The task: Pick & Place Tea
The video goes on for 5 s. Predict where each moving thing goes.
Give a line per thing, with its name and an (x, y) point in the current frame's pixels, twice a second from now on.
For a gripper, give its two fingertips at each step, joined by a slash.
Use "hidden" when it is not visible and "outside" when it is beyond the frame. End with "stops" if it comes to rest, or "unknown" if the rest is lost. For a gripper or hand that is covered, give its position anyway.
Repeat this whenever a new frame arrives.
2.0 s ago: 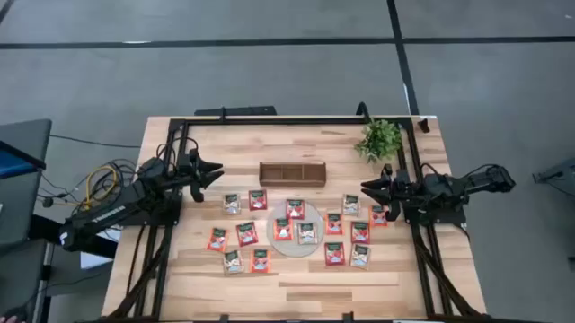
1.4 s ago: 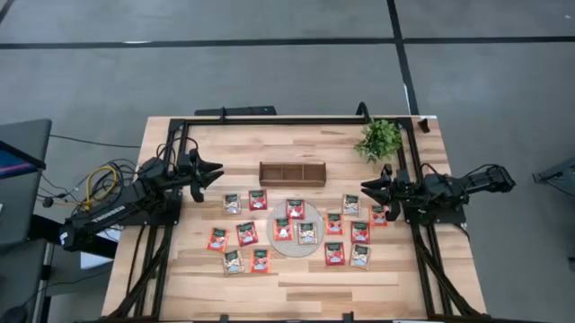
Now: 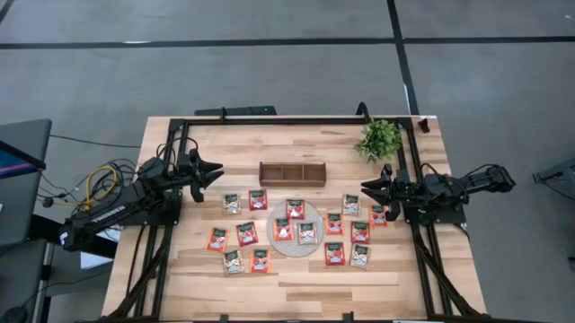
robot's right gripper: (362, 190)/(361, 185) (362, 189)/(361, 185) (375, 170)/(374, 165) (372, 182)/(374, 177) (358, 195)/(359, 190) (360, 190)/(362, 184) (356, 195)/(358, 182) (353, 200)/(354, 189) stops

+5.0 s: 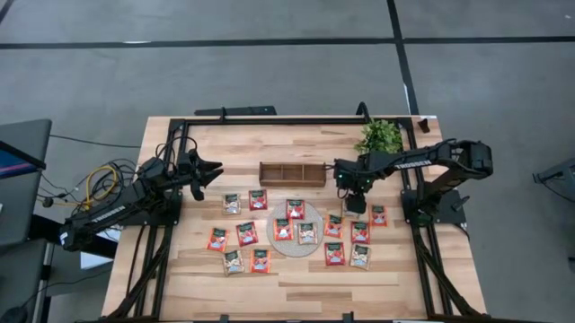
beige tea packet: (350, 206) (349, 206) (349, 203) (348, 199) (344, 190) (337, 175) hidden hidden hidden hidden hidden
robot's right gripper: (351, 200)/(353, 189) (354, 199)/(356, 189) (355, 193)/(356, 189) (354, 190)/(354, 190) (355, 185)/(355, 185) (349, 167)/(349, 167) (329, 154)/(329, 154) (320, 163)/(320, 163) stops

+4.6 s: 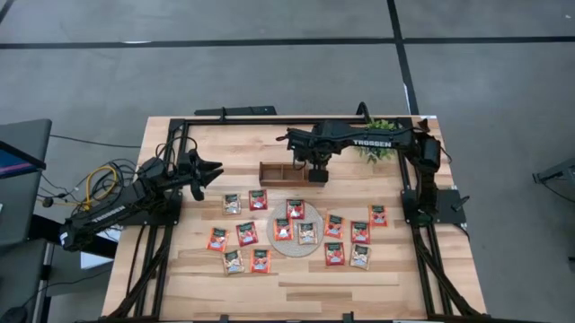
robot's right gripper: (317, 159)/(317, 159) (317, 161)/(317, 161) (314, 159)/(314, 159) (316, 163)/(316, 163) (314, 163)/(314, 163) (315, 164)/(315, 161) (324, 164)/(324, 160) (340, 184)/(340, 180) (367, 209)/(368, 205) (375, 211)/(377, 207) (364, 224)/(364, 220)

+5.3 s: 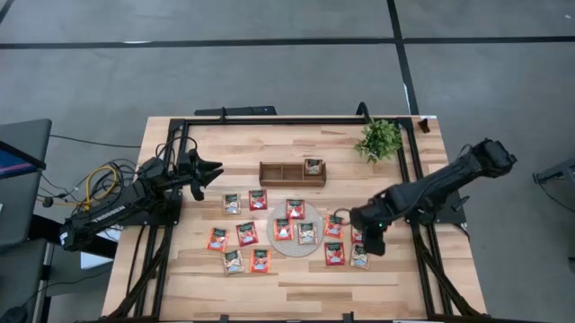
robot's right gripper: (367, 240)/(367, 236) (369, 256)/(370, 252) (368, 254)/(369, 250) (368, 254)/(369, 250) (371, 256)/(372, 253) (375, 257)/(375, 257) (379, 261)/(379, 261) (379, 262)/(379, 262) (380, 260)/(380, 260) (363, 229)/(363, 229) (346, 174)/(346, 174)

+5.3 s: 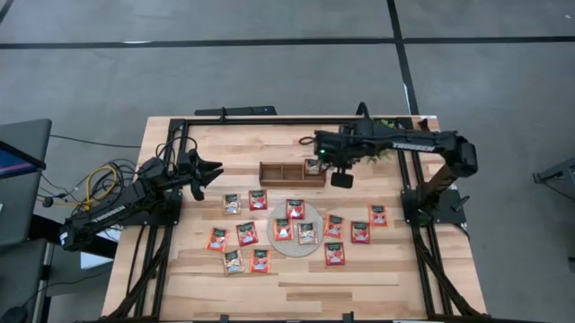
robot's right gripper: (338, 160)/(338, 160) (323, 154)/(323, 154) (320, 162)/(320, 162) (319, 164)/(319, 164) (318, 164)/(318, 164) (322, 162)/(322, 162) (323, 162)/(323, 159) (323, 161)/(323, 157) (328, 165)/(327, 161) (343, 160)/(344, 157) (326, 216)/(326, 213)

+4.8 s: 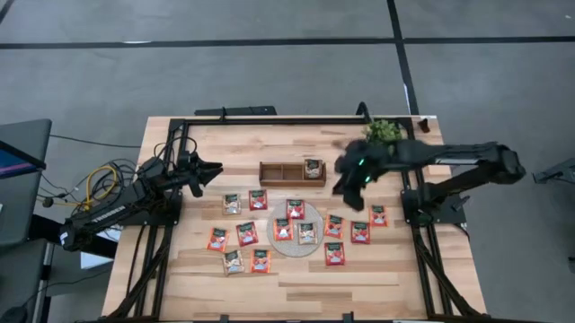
robot's right gripper: (332, 196)/(332, 193) (316, 228)/(316, 224) (307, 226)/(307, 223) (311, 222)/(312, 219) (310, 224)/(310, 221) (312, 226)/(312, 223) (310, 226)/(311, 223) (311, 231)/(311, 228) (312, 232)/(312, 229) (311, 229)/(311, 229) (312, 225)/(312, 225)

